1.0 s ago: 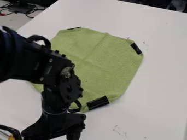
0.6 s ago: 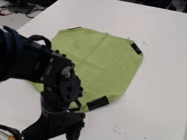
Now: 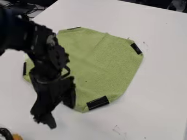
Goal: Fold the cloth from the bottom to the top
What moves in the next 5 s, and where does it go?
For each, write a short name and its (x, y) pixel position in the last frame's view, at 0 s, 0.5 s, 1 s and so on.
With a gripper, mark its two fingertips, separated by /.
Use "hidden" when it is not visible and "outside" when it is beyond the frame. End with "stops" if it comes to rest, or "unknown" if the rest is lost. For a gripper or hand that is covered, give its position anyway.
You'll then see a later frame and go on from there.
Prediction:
green cloth: (85, 68) (85, 68) (85, 68) (85, 68) (85, 68) (89, 62) (93, 56) (97, 50) (98, 49) (97, 50) (97, 51)
robot gripper: (53, 128)/(72, 108) (60, 118)/(72, 98) (66, 119)/(75, 100) (68, 115)/(76, 99) (73, 105)/(76, 99) (84, 80)/(87, 76) (95, 56)/(99, 52) (106, 31)/(110, 29) (107, 29)/(115, 26) (106, 31)/(117, 27) (104, 34)/(120, 28)

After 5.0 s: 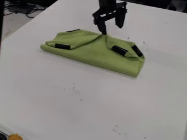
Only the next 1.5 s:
robot gripper: (104, 34)/(120, 28) (111, 45)/(129, 40) (109, 63)/(129, 61) (127, 75)/(150, 72)

